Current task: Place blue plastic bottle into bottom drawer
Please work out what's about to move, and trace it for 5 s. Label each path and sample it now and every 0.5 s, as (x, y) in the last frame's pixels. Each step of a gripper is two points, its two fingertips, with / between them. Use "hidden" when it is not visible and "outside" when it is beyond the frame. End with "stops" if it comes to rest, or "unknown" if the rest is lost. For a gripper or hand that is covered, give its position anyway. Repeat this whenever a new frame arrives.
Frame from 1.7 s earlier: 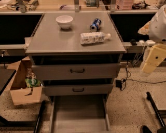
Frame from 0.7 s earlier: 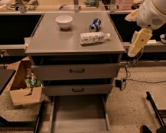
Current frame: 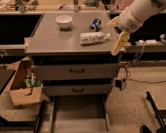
clear plastic bottle with white label: (94, 38) (94, 38) (94, 38) (94, 38) (94, 37) (92, 36) (89, 35) (87, 34) (88, 30) (87, 31) (84, 36)
robot gripper with yellow fingers: (114, 54)/(107, 24) (111, 50)/(107, 22) (108, 46)/(107, 20) (100, 44)/(101, 23) (96, 45)/(98, 27) (92, 46)/(95, 31) (90, 43)/(91, 31) (89, 37)/(88, 28) (91, 35)/(89, 24) (90, 36)/(88, 25) (87, 41)/(85, 29)

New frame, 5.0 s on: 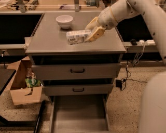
clear plastic bottle with white label: (84, 36) (80, 40) (78, 47) (78, 58) (79, 74) (81, 84) (82, 95) (84, 101) (88, 110) (89, 114) (89, 115)
robot gripper with yellow fingers: (87, 41)/(85, 29) (85, 46)/(82, 32) (84, 53)/(80, 38) (83, 63)/(80, 49) (84, 79)/(81, 66) (85, 90)/(82, 77) (86, 100)/(84, 88) (88, 106)/(86, 93) (91, 114)/(89, 103) (92, 119)/(90, 108) (91, 120)/(90, 109)

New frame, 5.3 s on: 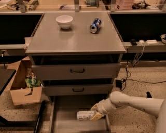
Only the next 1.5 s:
clear plastic bottle with white label: (89, 115) (88, 115) (87, 116) (86, 114)
robot gripper with yellow fingers: (91, 120)/(90, 109) (90, 119)/(89, 109) (88, 119)/(88, 110) (87, 118)/(87, 109)

